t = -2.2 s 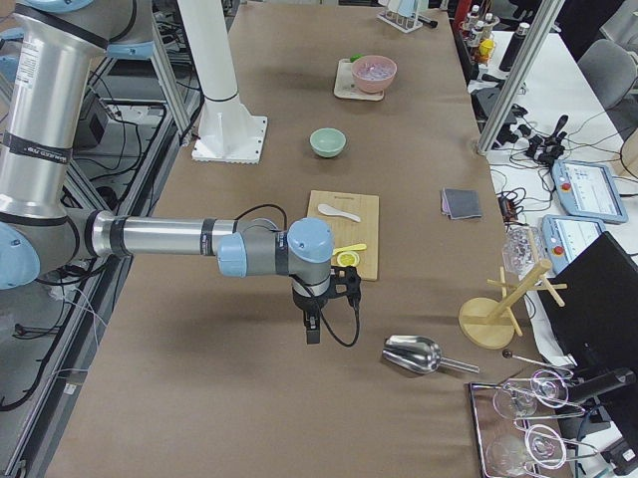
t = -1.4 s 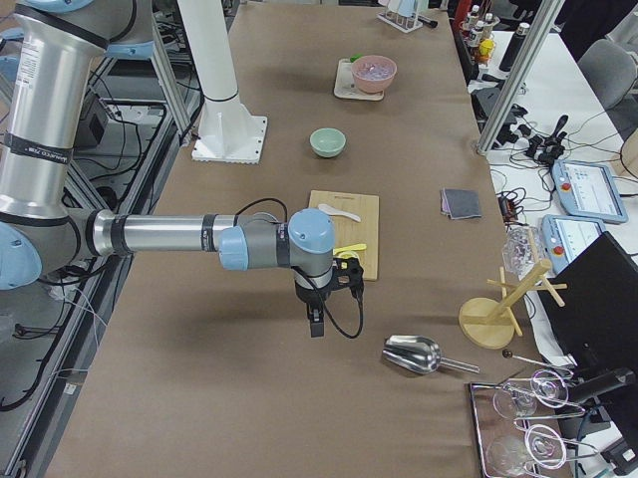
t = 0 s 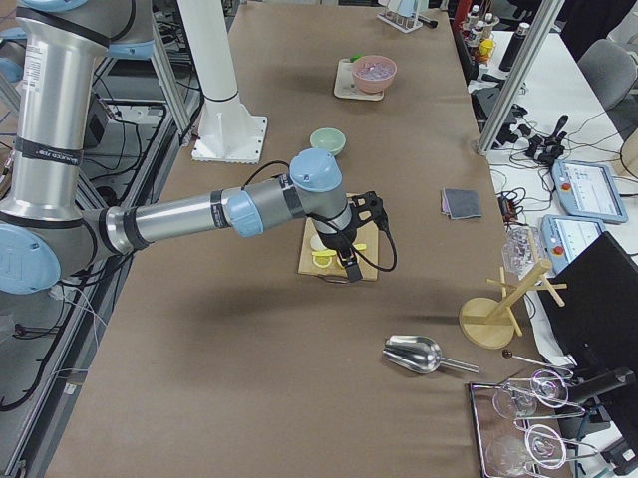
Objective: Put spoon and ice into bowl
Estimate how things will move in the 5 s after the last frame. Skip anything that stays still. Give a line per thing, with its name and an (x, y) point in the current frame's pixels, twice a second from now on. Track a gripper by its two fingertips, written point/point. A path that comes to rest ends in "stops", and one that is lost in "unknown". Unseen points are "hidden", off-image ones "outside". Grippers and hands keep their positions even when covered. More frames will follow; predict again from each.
robot's left gripper: outside outside (382, 11)/(373, 19) (381, 39)/(372, 48) (380, 53)/(372, 64) (379, 59)/(374, 68) stops
robot's right gripper: (343, 249)/(355, 279) (360, 222)/(377, 248) (361, 196)/(378, 218) (359, 182)/(372, 203) stops

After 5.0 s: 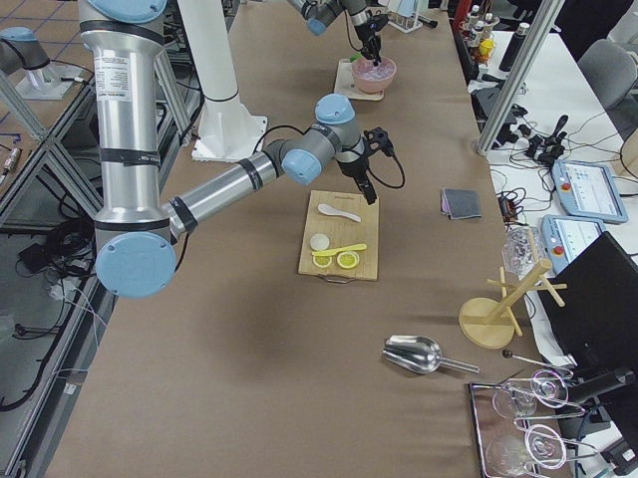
clear ice cube: (377, 65) (373, 73) (357, 88) (315, 115) hidden hidden hidden hidden hidden hidden hidden
robot's left gripper: (377, 62)/(375, 65) (378, 64)/(376, 66) (356, 97)/(354, 99) (322, 126)/(320, 127) (323, 129)/(322, 131) (328, 132)/(327, 134) (328, 133)/(327, 135) (332, 125)/(327, 130) (361, 87)/(355, 92) (384, 28)/(378, 35) (382, 6)/(375, 14)
robot's right gripper: (358, 181)/(371, 202) (358, 181)/(371, 202) (359, 180)/(368, 202) (360, 180)/(368, 203) (360, 179)/(369, 202) (360, 179)/(369, 201) (360, 179)/(369, 202) (359, 179)/(368, 201) (355, 179)/(359, 202) (350, 187)/(348, 208) (352, 199)/(347, 218)

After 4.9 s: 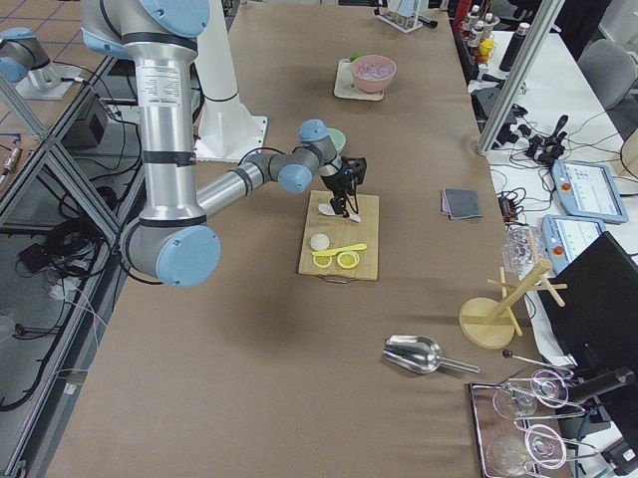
white spoon: (338, 212) (338, 212) (338, 210) (337, 206) (335, 179) (335, 156) (336, 148) (338, 140) (332, 146) stops
robot's left gripper: (383, 7)/(375, 15) (382, 6)/(374, 13) (382, 6)/(374, 14) (382, 6)/(375, 14) (382, 7)/(375, 14) (382, 7)/(374, 15) (381, 8)/(374, 16) (381, 9)/(374, 16) (381, 9)/(375, 16) (380, 2)/(376, 10) outside
robot's right gripper: (351, 196)/(347, 216) (353, 206)/(349, 224) (350, 213)/(348, 221) (349, 209)/(348, 212) (348, 178)/(346, 182) (342, 152)/(339, 155) (348, 144)/(345, 146) (349, 144)/(345, 148) (355, 135)/(341, 148) (363, 129)/(351, 145) (370, 143)/(363, 159)

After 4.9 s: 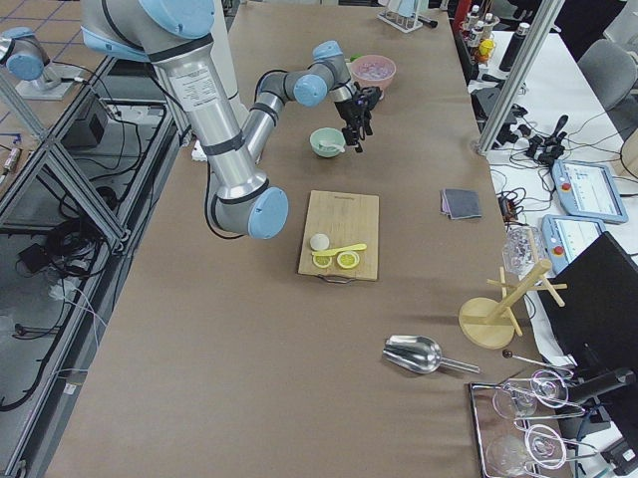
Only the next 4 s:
robot's right gripper: (369, 138)/(361, 154) (371, 166)/(372, 184) (366, 208)/(372, 231) (339, 275)/(346, 306) (312, 306)/(314, 341) (309, 307)/(310, 343) stops

